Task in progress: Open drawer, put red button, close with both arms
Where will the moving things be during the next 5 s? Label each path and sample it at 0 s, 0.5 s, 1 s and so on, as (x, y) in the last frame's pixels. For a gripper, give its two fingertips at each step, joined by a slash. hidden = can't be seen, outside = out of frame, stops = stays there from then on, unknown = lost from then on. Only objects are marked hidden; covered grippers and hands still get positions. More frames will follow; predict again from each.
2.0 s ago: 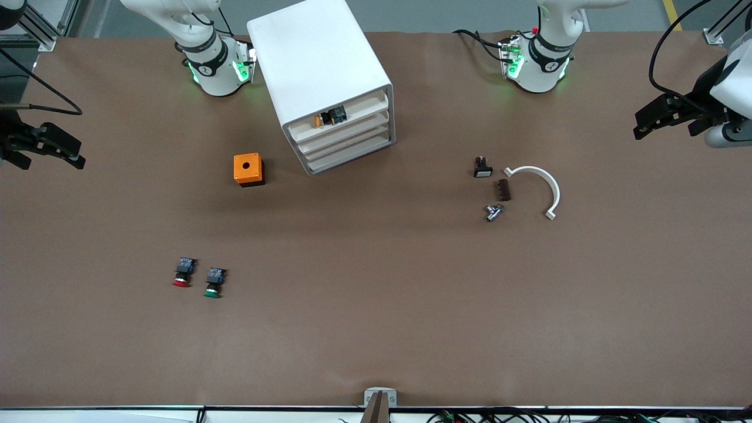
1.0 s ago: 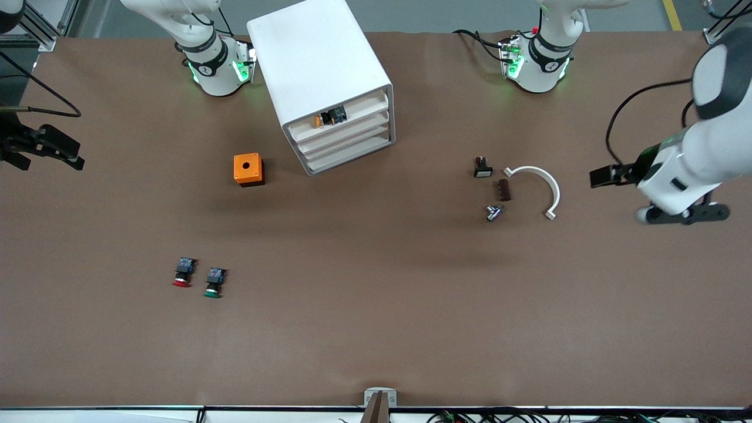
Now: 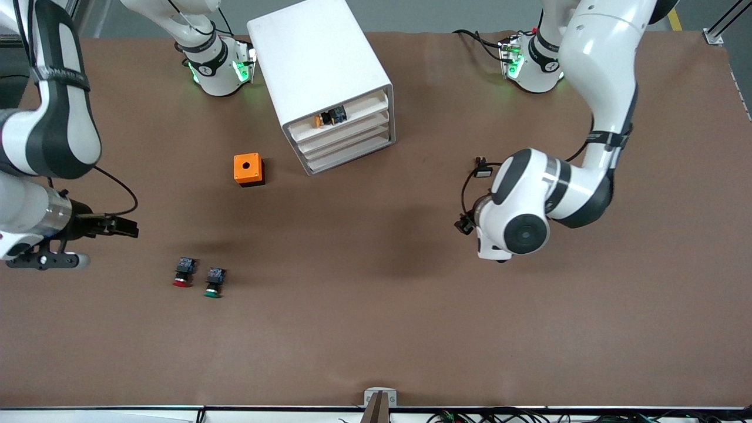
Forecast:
red push button: (184, 271) (184, 271) (184, 271) (184, 271) (184, 274) (191, 270) (205, 257) (223, 243) (275, 210) (321, 185) (350, 176)
white drawer: (331, 109) (331, 109) (331, 109) (331, 109) (331, 109) (336, 118) (345, 136) (354, 152) stops
robot's left gripper: (461, 215)/(487, 191) (417, 193)/(429, 164) (387, 174)/(387, 146) (371, 164)/(365, 144) (356, 140)/(351, 125) (351, 131)/(350, 128) (368, 160)/(368, 158) (373, 173)/(373, 169) (377, 190)/(375, 169) (418, 221)/(415, 192) (467, 235)/(466, 201)
robot's right gripper: (98, 235)/(136, 235) (137, 262)/(168, 265) (161, 264)/(188, 268) (171, 262)/(197, 265) (185, 264)/(197, 265) (176, 272)/(188, 272) (186, 255)/(200, 257) (226, 230)/(239, 236) (286, 196)/(297, 207) (332, 169)/(341, 182) (359, 166)/(366, 177)

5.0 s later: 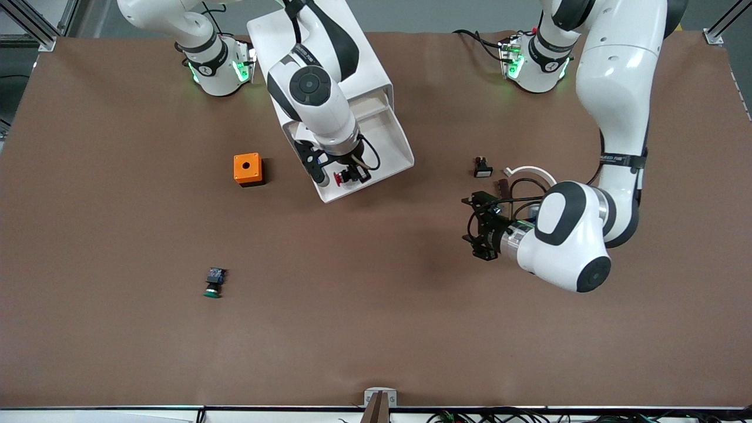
red push button: (350, 176) (356, 176) (356, 176) (356, 176) (356, 176) (354, 174) (349, 165) (341, 149) (334, 134) stops
white drawer: (354, 152) (354, 152) (354, 152) (354, 152) (354, 152) (352, 148) (347, 139) (339, 124) (331, 109) stops
robot's left gripper: (465, 235)/(464, 201) (499, 250)/(504, 215) (487, 246)/(508, 216) (449, 241)/(481, 225) (391, 229)/(423, 223) (367, 200)/(399, 195) (352, 172)/(384, 167) (338, 148)/(369, 142) (346, 159)/(376, 151) (417, 221)/(450, 204) (520, 227)/(555, 207)
robot's right gripper: (358, 166)/(365, 177) (360, 161)/(370, 181) (285, 182)/(308, 209) (173, 200)/(205, 219) (61, 198)/(102, 202) (36, 175)/(79, 179) (45, 156)/(89, 160) (35, 156)/(82, 161) (32, 157)/(80, 162) (27, 156)/(75, 162) (26, 156)/(73, 162)

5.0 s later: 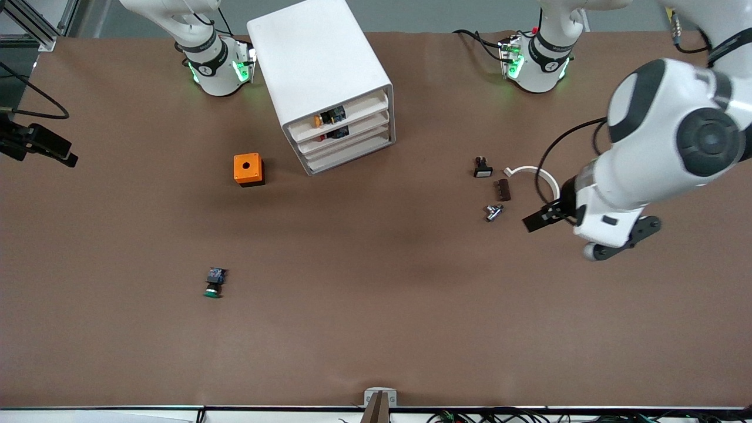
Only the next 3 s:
robot's left gripper: (528, 224)/(564, 205) (584, 203)/(626, 190) (621, 189)/(666, 179) (625, 186)/(674, 179) (631, 177)/(680, 169) (631, 158)/(681, 150) (629, 138)/(679, 133)

